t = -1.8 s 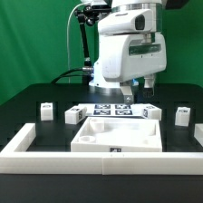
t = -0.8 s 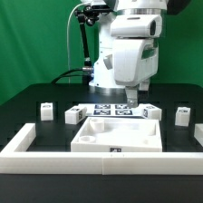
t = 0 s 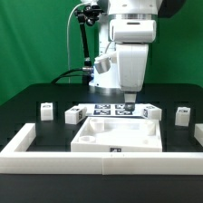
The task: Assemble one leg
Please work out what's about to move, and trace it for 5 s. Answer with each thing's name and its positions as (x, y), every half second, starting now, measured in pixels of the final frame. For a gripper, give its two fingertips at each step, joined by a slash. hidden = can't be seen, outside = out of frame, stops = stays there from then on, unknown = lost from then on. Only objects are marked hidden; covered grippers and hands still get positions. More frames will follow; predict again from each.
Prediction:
white square tabletop: (118, 136) (118, 136) (118, 136) (118, 136) (118, 136) (117, 136) (118, 136) (125, 137) (129, 137) (146, 138) (163, 138)
gripper: (129, 110)/(129, 102) (129, 114)/(129, 106) (134, 119)/(134, 110) (127, 132)/(129, 122) (128, 129)/(130, 121) (129, 126)/(129, 125) (129, 126)/(129, 125) (129, 125)/(129, 124) (129, 125)/(129, 124) (156, 128)/(155, 127) (163, 128)/(163, 127)

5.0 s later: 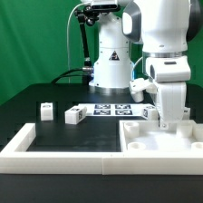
gripper: (163, 128)/(163, 127) (165, 132)/(160, 123) (165, 133)/(160, 122) (169, 112)/(165, 103) (166, 114)/(167, 105) (160, 116)/(175, 108) (158, 115)/(181, 109) (166, 112)/(196, 109) (170, 111)/(200, 110) (169, 111)/(199, 110) (167, 106)/(196, 106)

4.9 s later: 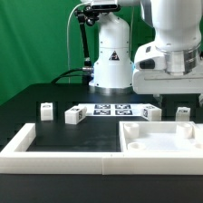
white table leg with tags: (183, 116) (183, 116) (183, 116) hidden hidden hidden (184, 103) (184, 93) (183, 93) (190, 93) (189, 89)
gripper: (166, 107)/(196, 106) (169, 106)/(198, 107) (169, 113)/(197, 113) (169, 116)/(197, 117) (175, 116)/(191, 117) (177, 116)/(189, 116) (176, 96)/(189, 96) (180, 95)/(194, 94) (176, 94)/(190, 92) (184, 85)/(199, 83) (181, 80)/(196, 78)

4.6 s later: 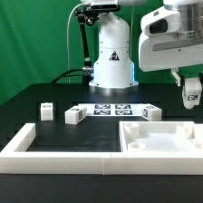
white table leg with tags: (192, 93) (189, 88) (190, 92) (195, 100) (198, 108) (199, 117) (200, 124) (201, 128) stops
gripper: (184, 85)/(199, 83) (180, 76)/(196, 74) (181, 78)/(196, 76) (188, 85)/outside (188, 87)/outside (192, 98)/outside (192, 108)/outside (192, 111)/outside (190, 111)/outside (182, 113)/outside (182, 113)/outside

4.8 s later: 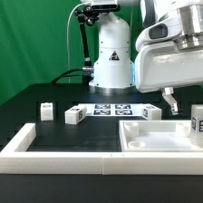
gripper: (182, 113)/outside (183, 112)/outside (184, 119)/outside (190, 121)/outside (196, 120)/outside (194, 120)/outside (194, 120)/outside (199, 119)/outside (190, 119)/outside (188, 120)/outside (185, 122)/outside

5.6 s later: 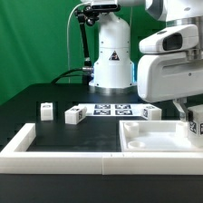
gripper: (188, 121)/outside (191, 120)/outside (192, 120)/outside (199, 119)/outside (198, 119)/outside (184, 119)/outside (181, 121)/outside (182, 123)/outside (190, 122)/outside (191, 122)/outside (193, 121)/outside

